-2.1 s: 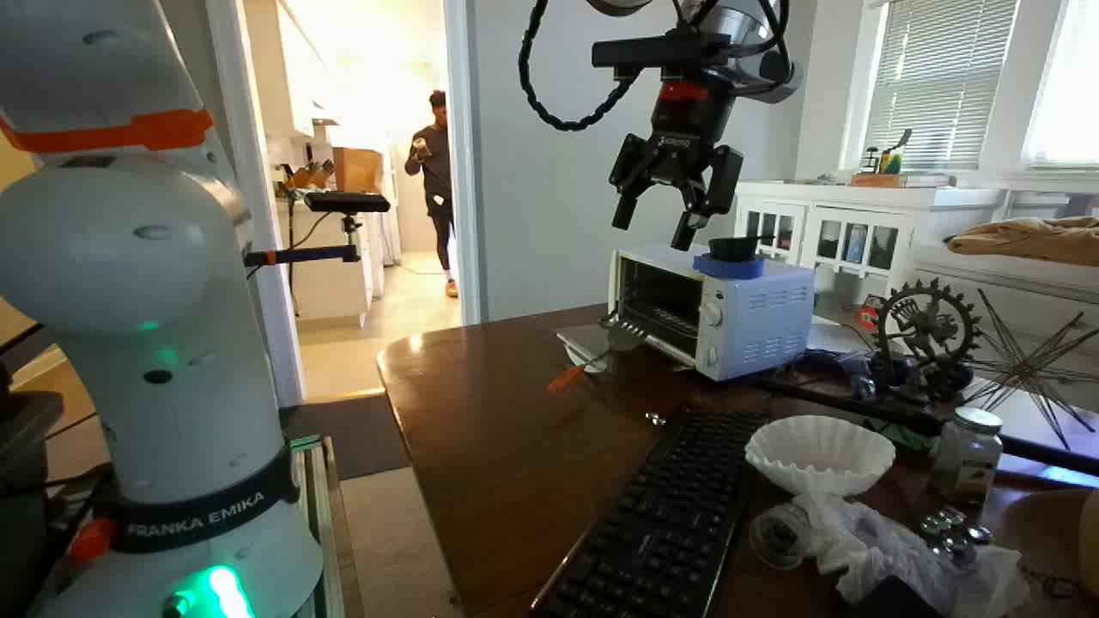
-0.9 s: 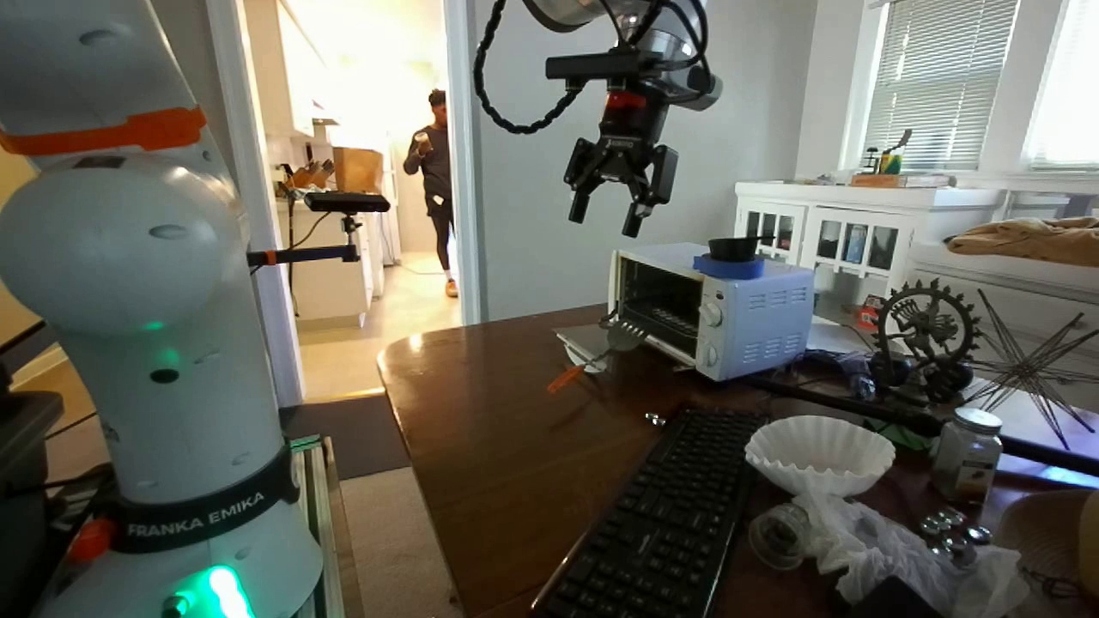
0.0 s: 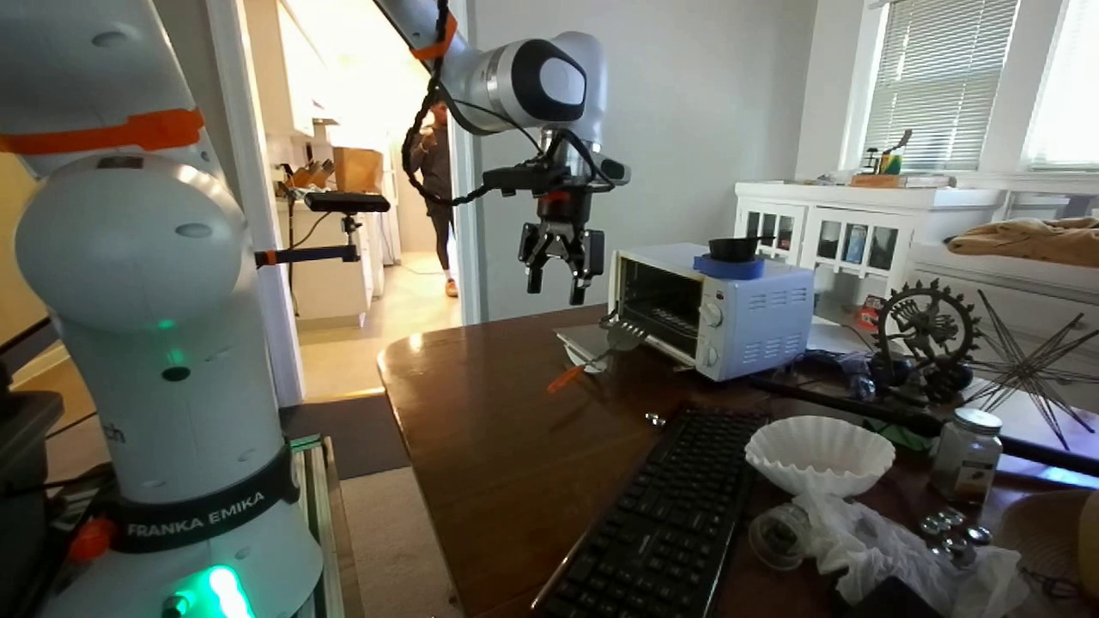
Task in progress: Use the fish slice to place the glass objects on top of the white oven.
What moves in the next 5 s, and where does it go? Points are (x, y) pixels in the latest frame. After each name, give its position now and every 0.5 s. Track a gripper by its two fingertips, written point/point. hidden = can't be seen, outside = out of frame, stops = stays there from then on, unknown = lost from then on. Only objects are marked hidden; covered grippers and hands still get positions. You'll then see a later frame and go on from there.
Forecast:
gripper: (577, 303)/(537, 293) (577, 305)/(537, 295) (573, 319)/(534, 307) (560, 344)/(520, 330) (567, 362)/(528, 346) (576, 369)/(536, 355) (583, 369)/(543, 357) (582, 373)/(552, 364) (580, 379)/(556, 372) (574, 380)/(564, 377) (579, 367)/(569, 365)

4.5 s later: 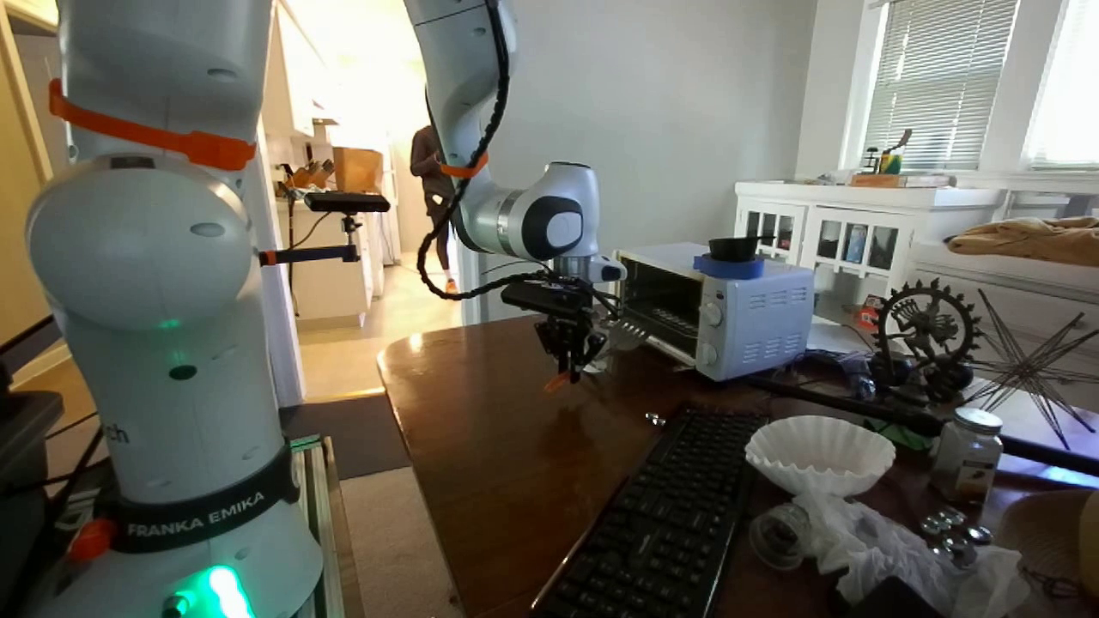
fish slice with orange handle: (601, 354) (601, 334) (576, 323) (539, 316) (510, 313) (506, 322) (520, 335) (539, 366) (549, 387) (561, 393) (569, 393)
gripper: (574, 380)/(564, 377) (579, 365)/(569, 362) (552, 337)/(541, 335) (487, 293)/(475, 292) (461, 309)/(450, 308) (463, 306)/(452, 305) (473, 322)/(461, 319) (495, 355)/(482, 352) (509, 381)/(495, 379) (530, 389)/(517, 388) (539, 395)/(526, 394)

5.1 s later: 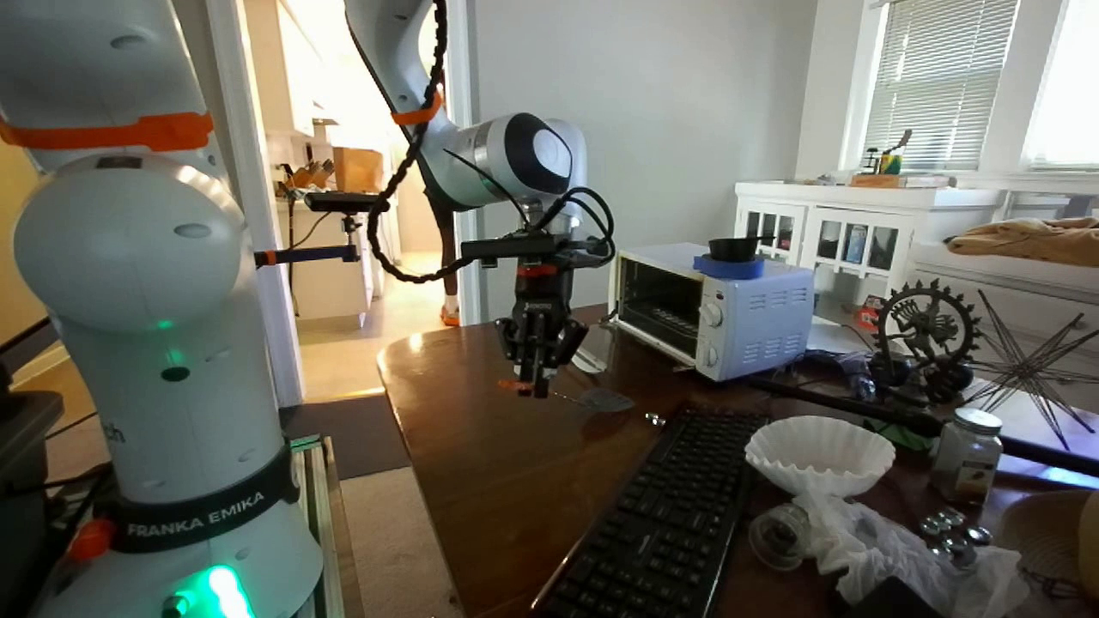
fish slice with orange handle: (570, 393) (577, 398) (582, 405) (588, 410) (592, 414) (592, 417) (596, 421) (594, 423) (590, 423) (597, 398) (597, 348)
small shiny glass piece: (654, 419) (654, 419) (654, 419) (656, 419) (659, 420) (659, 421) (656, 423) (648, 424) (644, 424) (653, 398) (654, 352)
gripper: (541, 397)/(528, 395) (548, 402)/(535, 400) (552, 413)/(539, 411) (555, 419)/(542, 416) (555, 425)/(543, 421) (554, 427)/(542, 423) (560, 433)/(548, 428) (560, 435)/(547, 432) (553, 431)/(539, 431) (561, 406)/(548, 406) (549, 360)/(535, 360)

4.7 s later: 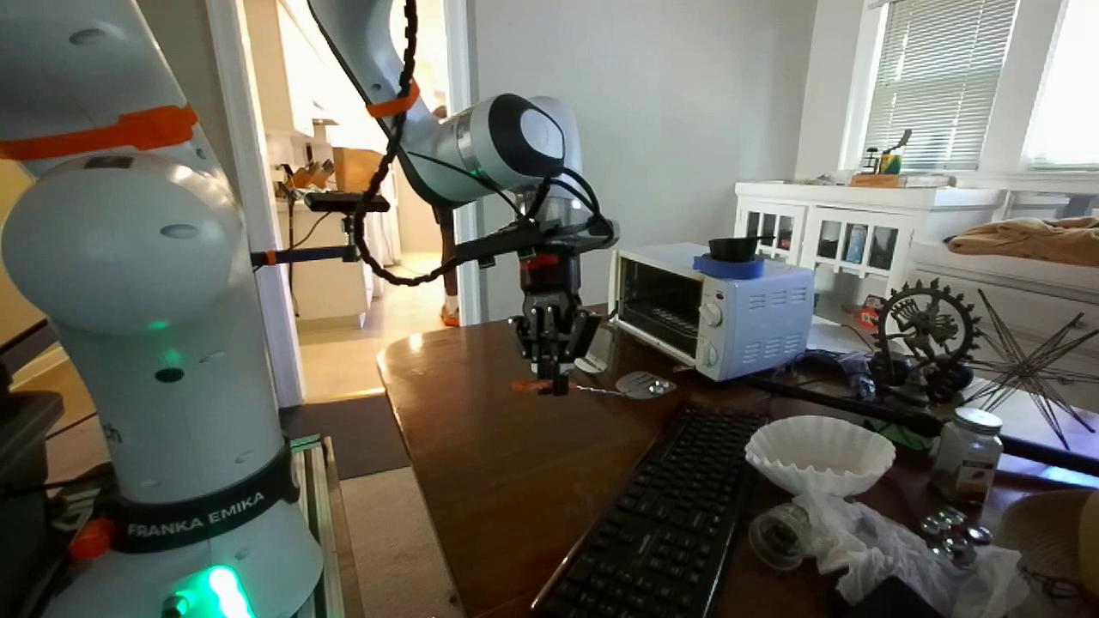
fish slice with orange handle: (601, 386) (595, 328) (590, 270) (606, 248) (626, 230) (642, 217) (643, 218) (649, 226) (656, 239) stops
small shiny glass piece: (658, 386) (652, 335) (646, 283) (655, 261) (666, 244) (675, 230) (677, 233) (682, 239) (688, 247) (687, 255) (685, 259)
gripper: (561, 393)/(548, 393) (555, 330)/(541, 331) (559, 260)/(546, 263) (567, 222)/(554, 226) (603, 213)/(591, 215) (624, 210)/(612, 213) (624, 210)/(612, 212) (631, 217)/(620, 219) (639, 236)/(627, 238) stops

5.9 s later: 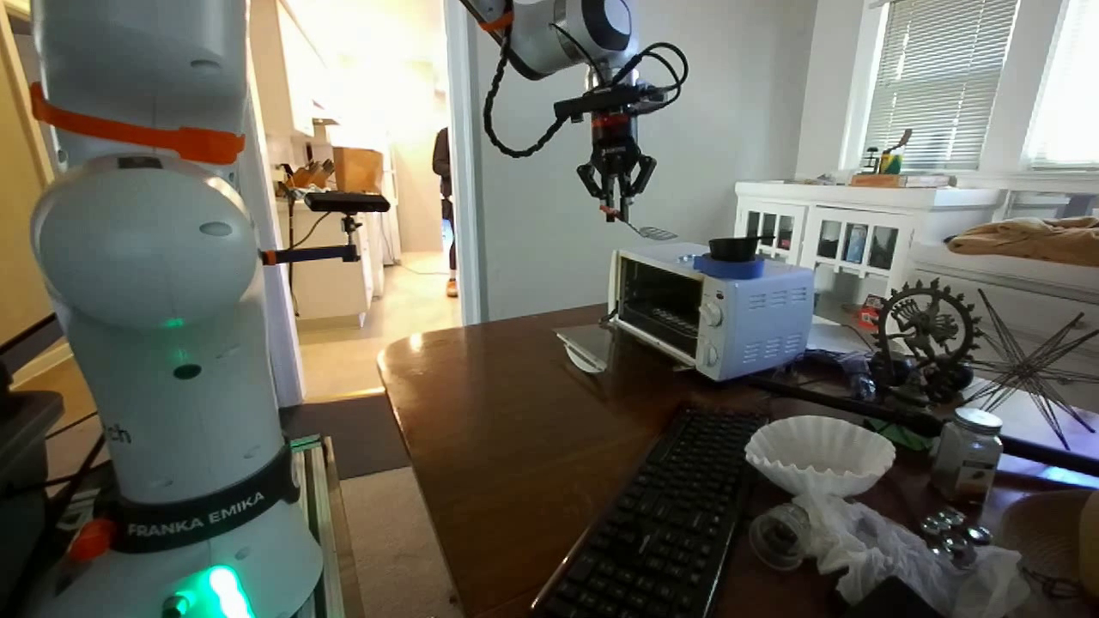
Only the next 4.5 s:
fish slice with orange handle: (640, 225) (609, 220) (588, 245) (589, 314) (603, 372) (614, 378) (622, 385) (621, 396) (618, 410) (615, 425)
gripper: (626, 221)/(615, 222) (598, 201)/(585, 204) (581, 224)/(567, 227) (543, 311)/(530, 312) (548, 372)/(538, 370) (566, 383)/(557, 381) (577, 392)/(566, 391) (579, 396)/(560, 396) (580, 384)/(541, 381) (557, 282)/(517, 281)

